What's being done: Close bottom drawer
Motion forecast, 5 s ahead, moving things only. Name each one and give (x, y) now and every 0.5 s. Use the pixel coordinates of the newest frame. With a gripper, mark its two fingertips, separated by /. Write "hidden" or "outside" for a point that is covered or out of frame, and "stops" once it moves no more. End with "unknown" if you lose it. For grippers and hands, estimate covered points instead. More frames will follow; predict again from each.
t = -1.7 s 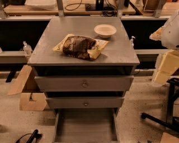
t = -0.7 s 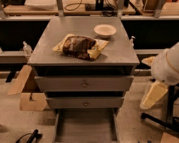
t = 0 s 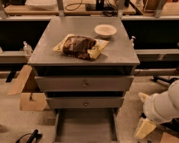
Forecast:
robot gripper with yellow fingers: (139, 94)/(137, 137) (137, 95)/(134, 136) (133, 99)/(129, 138) (124, 112)/(117, 142) (119, 122)/(112, 142) (115, 130)/(111, 142) (111, 139)/(110, 142) (110, 139)/(109, 142) outside outside outside

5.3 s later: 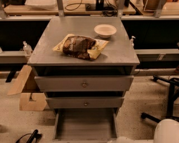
grey wooden drawer with knob: (86, 126) (86, 124) (87, 122) (86, 121) (86, 120) (86, 118) (86, 115) (86, 115) (86, 114) stops
robot gripper with yellow fingers: outside (101, 141)/(99, 142) (98, 141)/(96, 142) (96, 140)/(95, 142) (93, 136)/(92, 139) (91, 133)/(90, 135) (89, 128)/(89, 130) (89, 128)/(89, 130) (89, 125)/(89, 127) (89, 123)/(89, 125) (89, 123)/(89, 126)

